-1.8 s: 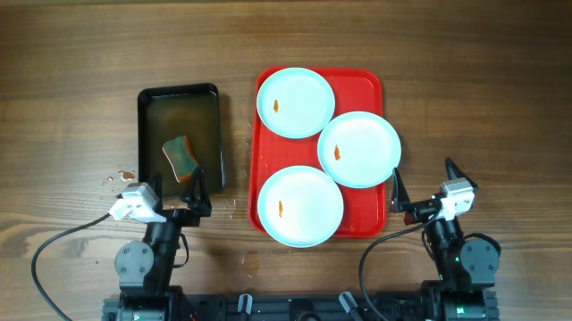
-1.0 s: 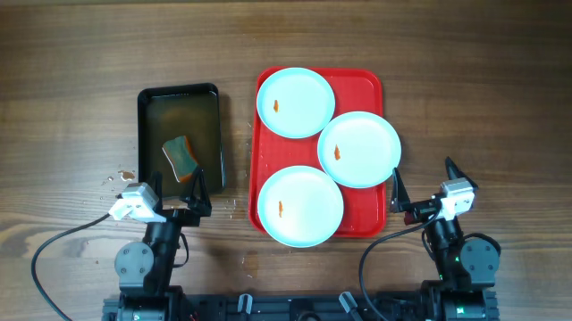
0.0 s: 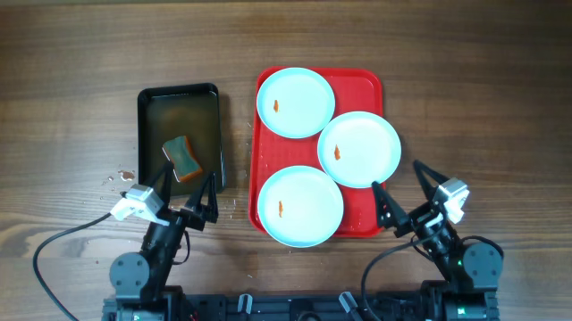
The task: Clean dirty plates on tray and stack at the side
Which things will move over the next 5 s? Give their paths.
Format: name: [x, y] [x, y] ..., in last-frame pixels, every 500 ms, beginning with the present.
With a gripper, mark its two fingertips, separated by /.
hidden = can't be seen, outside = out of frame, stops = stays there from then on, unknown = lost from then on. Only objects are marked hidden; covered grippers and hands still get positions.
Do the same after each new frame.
green and orange sponge: [182, 159] [182, 158] [184, 161] [186, 164] [187, 170] [189, 171] [219, 175] [274, 195] [274, 194] [219, 172] [182, 170]
light blue plate: [300, 206] [300, 206] [300, 206] [300, 206] [300, 206] [300, 206] [300, 203] [298, 199] [294, 196] [300, 196] [303, 193]
light blue plate: [359, 150] [359, 150] [359, 150] [359, 150] [359, 150] [359, 150] [359, 149] [360, 148] [361, 147] [364, 143] [369, 131]
robot's left gripper: [169, 163]/[209, 169] [157, 150]/[199, 142] [157, 175]/[189, 158] [186, 168]/[186, 168] [172, 165]/[190, 158] [179, 156]/[179, 156] [228, 163]/[228, 163] [272, 184]/[272, 184] [280, 190]/[280, 190] [225, 158]/[225, 158] [156, 163]/[179, 153]
robot's right gripper: [375, 182]/[413, 162] [379, 183]/[415, 163] [318, 200]/[349, 193] [314, 197]/[345, 191] [314, 197]/[346, 192] [320, 185]/[353, 184] [329, 205]/[354, 208] [336, 208]/[336, 208] [336, 206]/[336, 207] [341, 207]/[341, 207] [348, 189]/[352, 189]

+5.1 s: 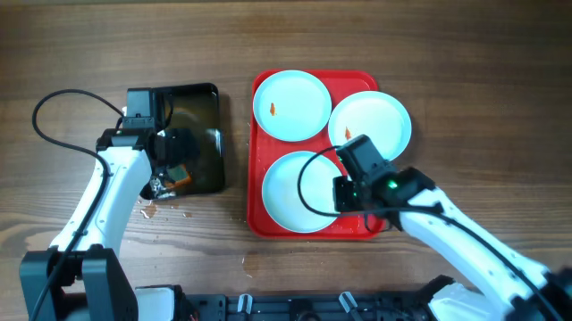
light blue plate: [303, 192] [309, 176] [314, 161] [319, 149] [319, 147] [319, 145] [403, 127] [457, 136] [463, 143] stops
light blue plate: [370, 128] [370, 128] [370, 128] [370, 128] [370, 128] [370, 128] [370, 128] [370, 128] [364, 137] [350, 154] [336, 171]
robot's right gripper: [337, 193]/[350, 192] [347, 186]/[347, 186] [359, 148]/[360, 148] [348, 143]/[348, 143] [349, 142]/[349, 142] [346, 139]/[347, 139] [413, 131]/[414, 131] [498, 153]/[506, 164] [400, 131]/[411, 132] [365, 179]/[379, 186] [365, 153]/[376, 152]

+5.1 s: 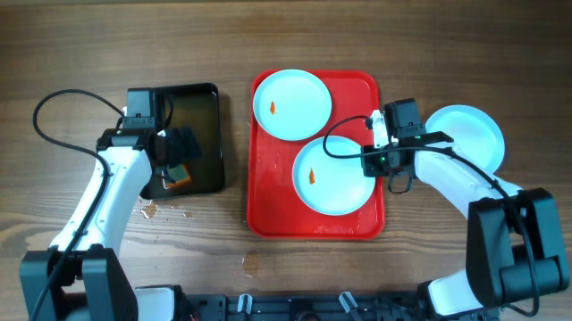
green and orange sponge: [176, 170] [176, 170] [179, 170] [187, 170] [198, 169] [211, 167] [273, 138] [291, 166] [251, 159] [179, 176] [182, 176]
light blue plate: [333, 175] [327, 172] [323, 172] [322, 175] [322, 177] [322, 177] [321, 176] [319, 176] [319, 177] [326, 156] [334, 150]
robot's left gripper: [149, 166]/[189, 150] [149, 166]/[189, 150] [170, 170]/[192, 159] [178, 170]/[197, 162] [191, 171]/[193, 171] [191, 175]/[191, 175] [278, 137]/[278, 137] [302, 165]/[302, 165] [247, 151]/[247, 151] [170, 169]/[178, 166] [156, 177]/[193, 158]
robot's right gripper: [365, 166]/[370, 165] [357, 187]/[363, 188] [360, 175]/[360, 175] [359, 176]/[360, 176] [359, 177]/[359, 177] [359, 179]/[359, 179] [359, 178]/[359, 178] [359, 180]/[359, 180] [357, 184]/[358, 184] [373, 145]/[373, 145] [370, 146]/[371, 146]

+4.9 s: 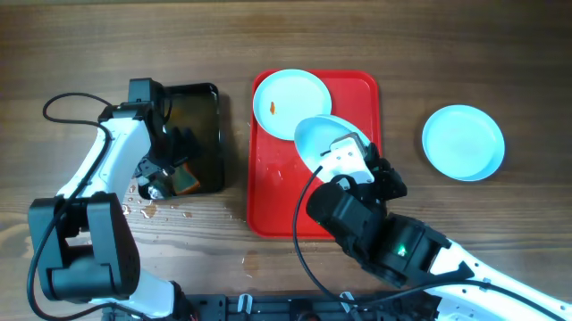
light blue plate: [334, 150] [331, 150] [335, 151] [401, 144] [497, 168] [513, 218] [513, 218] [509, 208] [492, 135] [458, 133] [458, 133]
light blue plate: [292, 104] [292, 104] [292, 104] [292, 104] [292, 104] [292, 104] [292, 104] [292, 104] [292, 104] [292, 106] [293, 116]
robot's right gripper: [371, 146]/[372, 146] [367, 148]/[367, 148] [364, 144]/[364, 144] [439, 148]/[440, 148] [470, 150]/[484, 165] [479, 162]/[499, 187] [517, 246]/[519, 273] [509, 248]/[509, 249] [497, 150]/[497, 151] [441, 126]/[451, 134] [320, 114]/[335, 111]

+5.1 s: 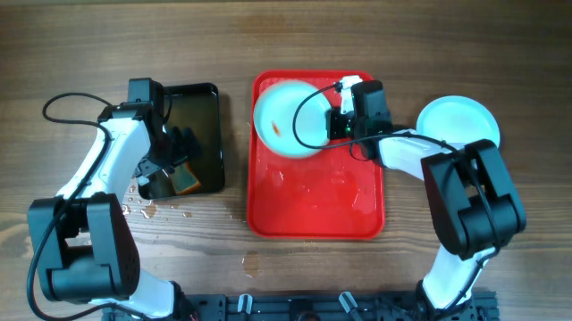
green and orange sponge: [182, 176] [182, 176] [182, 176] [182, 176] [181, 167] [179, 158] [220, 157] [271, 159] [298, 157] [231, 142] [189, 153]
light blue plate: [293, 119] [314, 157] [330, 159] [330, 159] [326, 156] [322, 154] [319, 156] [318, 160] [316, 164] [315, 166] [341, 156]
robot's left gripper: [156, 176]/[194, 157] [156, 176]/[194, 157] [171, 188]/[207, 166] [162, 174]/[184, 162] [162, 180]/[184, 168] [180, 183]/[180, 183] [189, 168]/[189, 168] [292, 130]/[292, 130] [296, 161]/[296, 161] [242, 140]/[242, 140] [185, 155]/[188, 154]
robot's right gripper: [327, 115]/[330, 114] [343, 150]/[359, 152] [348, 165]/[356, 165] [357, 160]/[370, 161] [359, 151]/[360, 151] [358, 153]/[358, 153] [356, 156]/[357, 156] [356, 161]/[356, 161] [352, 164]/[353, 164] [351, 169]/[352, 170] [382, 150]/[382, 150]

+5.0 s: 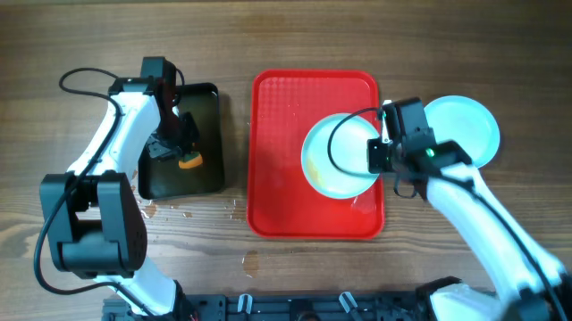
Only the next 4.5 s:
light blue plate: [341, 156] [338, 147] [339, 143] [399, 133] [458, 131] stops
robot's left gripper: [185, 155]/[188, 154] [165, 156]/[207, 140] [165, 156]/[207, 140] [165, 156]/[207, 140] [165, 156]/[207, 140] [165, 156]/[207, 140] [165, 156]/[207, 140] [165, 156]/[207, 140] [152, 151]/[200, 149] [162, 169]/[206, 170]
robot's right gripper: [382, 150]/[382, 150] [374, 145]/[374, 145] [371, 138]/[371, 138] [443, 146]/[444, 146] [470, 129]/[484, 146] [403, 167]/[437, 172] [395, 177]/[442, 164] [391, 172]/[438, 159] stops

